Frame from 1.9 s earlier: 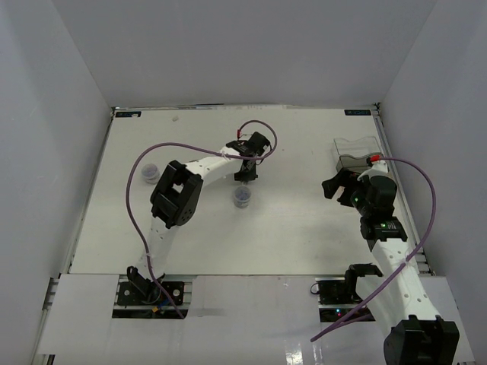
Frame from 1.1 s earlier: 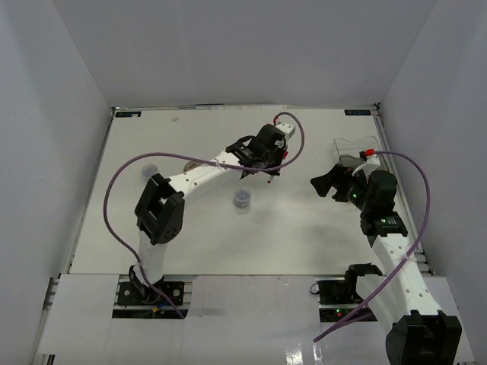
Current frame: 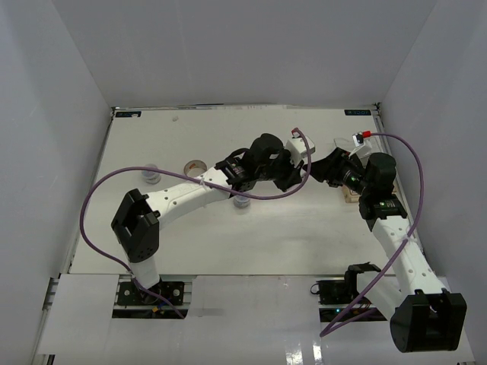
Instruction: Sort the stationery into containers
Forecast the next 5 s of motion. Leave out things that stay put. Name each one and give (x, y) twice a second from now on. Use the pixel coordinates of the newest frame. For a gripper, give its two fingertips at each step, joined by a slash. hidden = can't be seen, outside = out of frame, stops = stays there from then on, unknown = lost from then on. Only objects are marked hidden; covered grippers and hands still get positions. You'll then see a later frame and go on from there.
white marker with red cap: (302, 172) (305, 171) (316, 175) (362, 180) (368, 184) (366, 184) stops
robot's left gripper: (300, 178)/(301, 180) (301, 178)/(302, 180) (286, 172)/(300, 191) (213, 150)/(235, 157) (196, 152)/(220, 157) (192, 151)/(217, 155) (192, 151)/(217, 155) (185, 148)/(210, 150) (157, 148)/(183, 143) (155, 148)/(180, 143) (153, 149)/(178, 142)
robot's right gripper: (304, 165)/(312, 168) (307, 167)/(309, 167) (320, 164)/(322, 165) (374, 172)/(376, 174) (381, 177)/(382, 179) (378, 177)/(380, 180) (374, 178)/(379, 186) (328, 155)/(349, 160) (252, 193)/(271, 181) (232, 196)/(251, 183) (231, 200)/(246, 190)

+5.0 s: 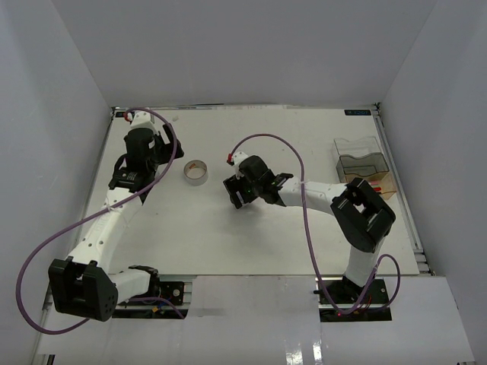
clear tub of paper clips: (242, 197) (256, 194) hidden (372, 162) (374, 161) (373, 164) (371, 165) hidden hidden (371, 165) (371, 165)
robot's left gripper: (153, 149)/(178, 142) (154, 149)/(178, 142) (157, 150)/(181, 144) (157, 150)/(181, 144) (156, 150)/(180, 144) (156, 150)/(180, 144) (156, 150)/(179, 143) (145, 159)/(167, 149) (134, 174)/(154, 162) (141, 175)/(161, 164) (148, 177)/(162, 170)
robot's right gripper: (231, 200)/(246, 190) (248, 194)/(261, 187) (343, 147)/(360, 152) (371, 154)/(386, 162) (373, 150)/(388, 158) (373, 157)/(387, 165) (370, 154)/(390, 166) (350, 139)/(374, 149) (318, 179)/(339, 183) (313, 185)/(333, 188) (313, 185)/(333, 187)

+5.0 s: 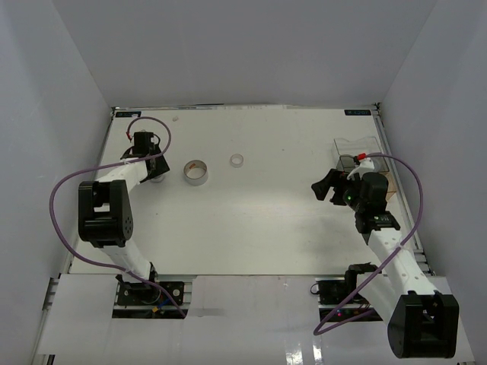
clear tub of paper clips: (157, 173) hidden hidden hidden (278, 193) (278, 193) (278, 193) (278, 193) (278, 193) hidden (352, 160)
large tape roll: (196, 173) (197, 173) hidden (218, 172) stops
robot's left gripper: (148, 177)/(162, 170) (169, 172)/(185, 169) (248, 174)/(264, 179) (271, 189)/(286, 195) (262, 178)/(284, 186) (171, 148)/(196, 144) (152, 171)/(176, 165) stops
robot's right gripper: (313, 185)/(333, 187) (314, 184)/(334, 186) (314, 186)/(334, 187) (315, 189)/(335, 189) (309, 192)/(330, 190) (277, 199)/(297, 191) (269, 192)/(292, 184) (269, 190)/(287, 184) (271, 191)/(285, 186) (296, 170)/(312, 168) (350, 155)/(367, 159)

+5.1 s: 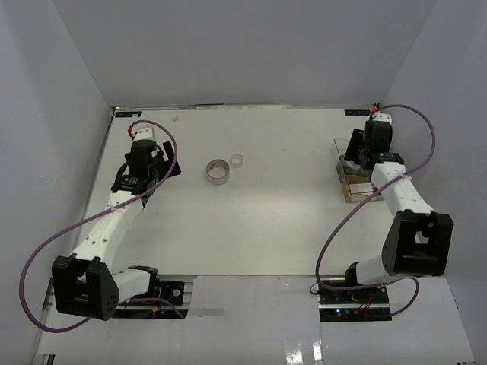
large tape roll: (218, 172) (218, 172) (218, 172) (218, 172) (218, 172) (221, 173) (224, 174) (230, 172) stops
robot's left gripper: (150, 171)/(174, 164) (150, 171)/(175, 164) (152, 171)/(176, 164) (173, 176)/(195, 172) (195, 171)/(215, 170) (207, 171)/(212, 171) (214, 171)/(215, 171) (221, 171)/(222, 171) stops
robot's right gripper: (351, 154)/(368, 158) (349, 155)/(365, 159) (345, 156)/(368, 161) (336, 154)/(360, 159) (325, 175)/(345, 177) (321, 178)/(341, 180) (312, 181)/(330, 180) (263, 187)/(277, 180) (237, 181)/(252, 176) (231, 178)/(247, 175) (233, 178)/(241, 176)

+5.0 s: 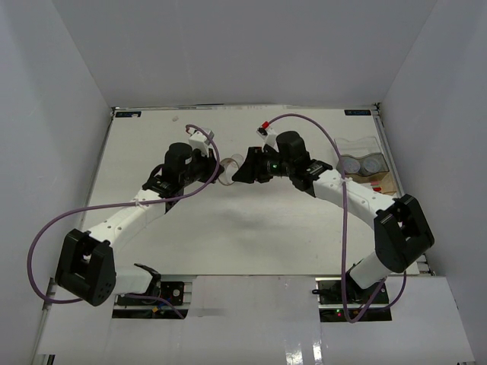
large tape roll: (230, 172) (242, 166) (327, 149) (367, 142) (363, 145) (363, 148) (365, 148) hidden (365, 148) stops
robot's left gripper: (223, 168)/(224, 168) (210, 167)/(230, 171) (200, 165)/(222, 168) (193, 165)/(216, 167) (193, 164)/(216, 166) (193, 164)/(216, 166) (193, 165)/(216, 166) (192, 165)/(215, 166) (201, 166)/(223, 166) (218, 157)/(235, 157) (231, 160)/(232, 160)
robot's right gripper: (233, 177)/(241, 176) (246, 170)/(255, 169) (326, 151)/(337, 156) (365, 135)/(375, 143) (360, 139)/(368, 148) (359, 142)/(367, 152) (359, 139)/(369, 154) (330, 128)/(349, 135) (304, 176)/(324, 174) (301, 185)/(320, 181) (299, 185)/(317, 181)

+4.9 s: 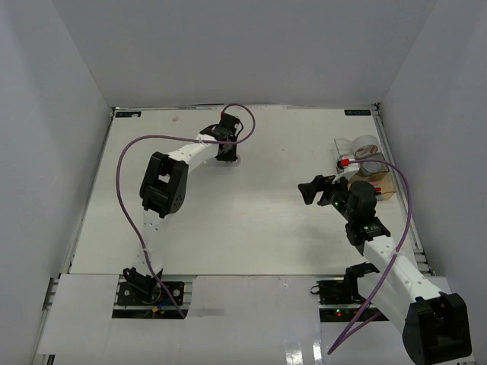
small clear tape roll: (234, 160) (247, 172) hidden (272, 168) (278, 168) (287, 168) hidden (345, 147) stops
robot's left gripper: (228, 160)/(231, 160) (244, 171)/(244, 171) (270, 169)/(270, 169) (270, 167)/(270, 167) (269, 168)/(269, 168) (245, 168)/(268, 174) (178, 159)/(203, 157) (170, 173)/(194, 171) (170, 172)/(195, 171) stops
robot's right gripper: (299, 184)/(318, 180) (286, 183)/(302, 177) (272, 175)/(286, 171) (268, 176)/(277, 174) (269, 176)/(272, 176) (283, 175)/(287, 175) (336, 154)/(340, 155) (344, 139)/(348, 140) (343, 147)/(347, 148) (341, 148)/(349, 150) (354, 128)/(380, 135)

